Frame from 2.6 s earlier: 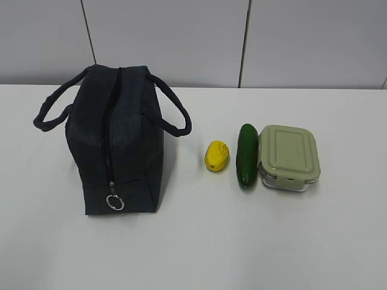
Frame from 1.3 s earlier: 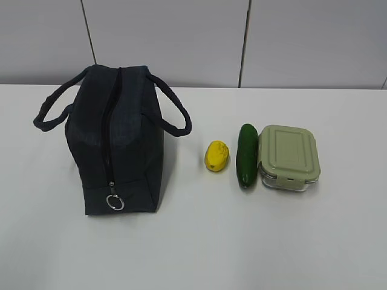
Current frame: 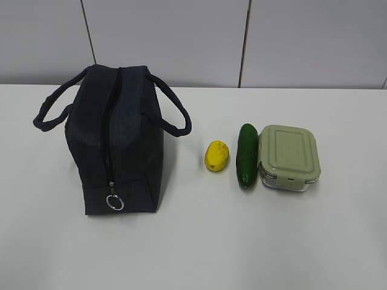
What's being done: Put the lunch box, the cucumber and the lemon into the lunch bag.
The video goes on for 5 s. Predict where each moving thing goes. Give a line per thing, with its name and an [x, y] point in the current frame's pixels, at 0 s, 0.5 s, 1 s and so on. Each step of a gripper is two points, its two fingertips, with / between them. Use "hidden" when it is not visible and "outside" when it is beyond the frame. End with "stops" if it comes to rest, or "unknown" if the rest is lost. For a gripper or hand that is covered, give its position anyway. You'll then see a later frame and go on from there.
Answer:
robot's right gripper: outside [352, 132]/[376, 138] [322, 120]/[335, 134] [329, 117]/[338, 130] [330, 126]/[340, 139] [326, 134]/[342, 152] [317, 138]/[330, 156] [308, 141]/[319, 158] [304, 142]/[314, 159] stops

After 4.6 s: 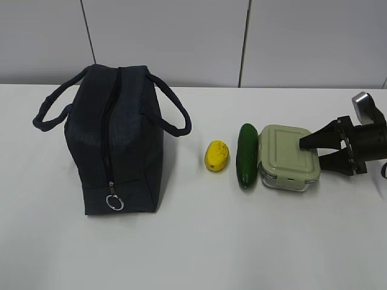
green cucumber: [247, 156] [247, 156] [247, 156] [246, 156] [244, 155] [242, 155] [237, 156] stops
robot's right gripper: [302, 143]/[312, 160] [301, 142]/[311, 159] [297, 146]/[307, 163] [297, 151]/[306, 165] [296, 151]/[305, 165] [296, 151]/[304, 164] [297, 151]/[304, 163] [297, 151]/[304, 163] [297, 151]/[304, 163] [297, 151]/[304, 163] [299, 149]/[306, 160]

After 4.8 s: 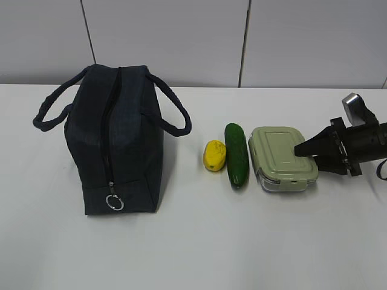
green-lidded glass lunch box: [284, 159] [286, 158] [287, 157] [289, 149] [295, 133] [303, 103] [311, 75] [301, 53] [250, 43] [224, 39] [195, 38]
robot's left gripper: outside outside outside outside outside outside outside outside outside/[28, 122] [58, 97]/[84, 96] [88, 117]/[108, 116]
robot's right gripper: [297, 150]/[304, 162] [299, 149]/[307, 160] [300, 148]/[307, 160] [303, 138]/[311, 150] [308, 122]/[316, 135] [317, 91]/[326, 105] [329, 60]/[337, 77] [316, 44]/[323, 63] [261, 28]/[267, 49] [242, 21]/[248, 43] [212, 24]/[219, 47]

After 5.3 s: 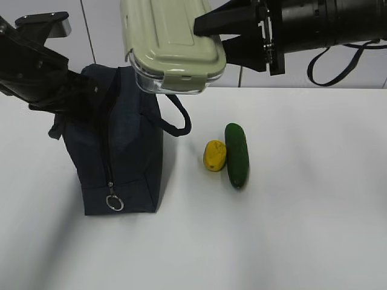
dark navy lunch bag: [115, 139] [110, 142] [104, 134] [99, 125] [98, 117] [118, 115] [134, 117] [134, 119] [136, 125] [139, 133] [142, 134]
green-lidded glass lunch box: [173, 42] [156, 46] [156, 63] [156, 79] [157, 91] [155, 91] [150, 94] [144, 105] [140, 115] [141, 123] [144, 126]
robot's left gripper: [95, 119]/[103, 118] [98, 120]/[99, 120] [97, 99]/[98, 99] [109, 88]/[110, 87] [120, 64]/[121, 64] [137, 63]/[138, 63] [151, 61]/[152, 61] [159, 70]/[159, 69] [159, 72]/[160, 71] [165, 89]/[165, 88] [167, 89]/[168, 89]
robot's right gripper: [194, 28]/[203, 50] [177, 33]/[185, 56] [177, 36]/[184, 59] [172, 67]/[181, 86] [179, 86]/[189, 101] [161, 75]/[173, 91] [163, 94]/[176, 107] [156, 99]/[169, 110] [148, 106]/[161, 116] [149, 116]/[162, 126] [151, 118]/[165, 127]

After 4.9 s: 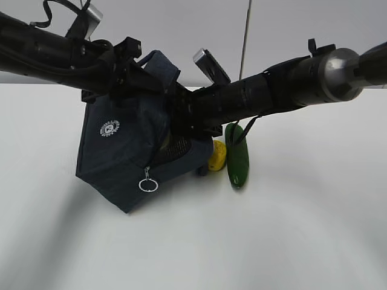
dark navy lunch bag: [141, 134] [143, 133] [142, 132] [134, 131] [129, 134] [128, 134] stops
green-lidded glass lunch box: [143, 126] [148, 132] [153, 142] [146, 145] [141, 149] stops
robot's left gripper: [167, 90]/[167, 90] [168, 88]/[168, 87] [163, 87]/[164, 86] [140, 82]/[140, 81] [139, 89]/[139, 88] [140, 89]/[140, 89] [136, 95]/[136, 95] stops
robot's right gripper: [151, 117]/[164, 127] [150, 115]/[164, 125] [151, 112]/[166, 123] [157, 91]/[172, 102] [191, 107]/[207, 109] [236, 112]/[257, 111] [239, 124]/[262, 125] [228, 129]/[250, 132] [229, 143]/[250, 145] [228, 155]/[249, 157] [230, 155]/[246, 156]

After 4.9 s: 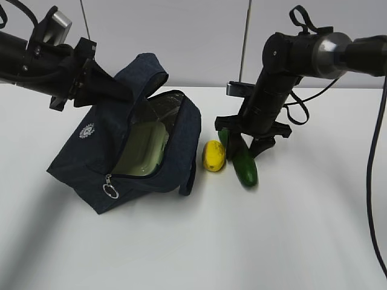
dark navy lunch bag: [127, 136] [127, 136] [126, 136] [125, 135] [125, 128] [126, 126] [126, 126] [127, 126] [127, 126] [124, 125] [123, 126]
green-lidded glass lunch box: [139, 151] [139, 151] [138, 151] [137, 151] [138, 143] [139, 142] [140, 142] [140, 141] [139, 141] stops
green cucumber: [239, 156] [240, 152] [236, 117] [190, 97] [170, 102] [156, 117] [141, 132] [130, 144] [128, 143] [124, 140] [123, 143]
robot's left gripper: [135, 96]/[135, 96] [135, 96]/[135, 96] [133, 95]/[134, 95] [132, 93]/[132, 93] [130, 82]/[130, 81] [133, 80]/[133, 80] [133, 80]/[133, 80] [133, 80]/[133, 79] [134, 80]/[134, 79] [124, 74]/[125, 74] [124, 78]/[125, 78]
robot's right gripper: [229, 155]/[247, 156] [231, 151]/[247, 153] [225, 114]/[241, 116] [177, 90]/[193, 97] [158, 97]/[174, 105] [147, 110]/[162, 120] [143, 101]/[162, 114] [141, 100]/[167, 116] [165, 83]/[190, 98] [179, 70]/[205, 82] [197, 71]/[225, 78]

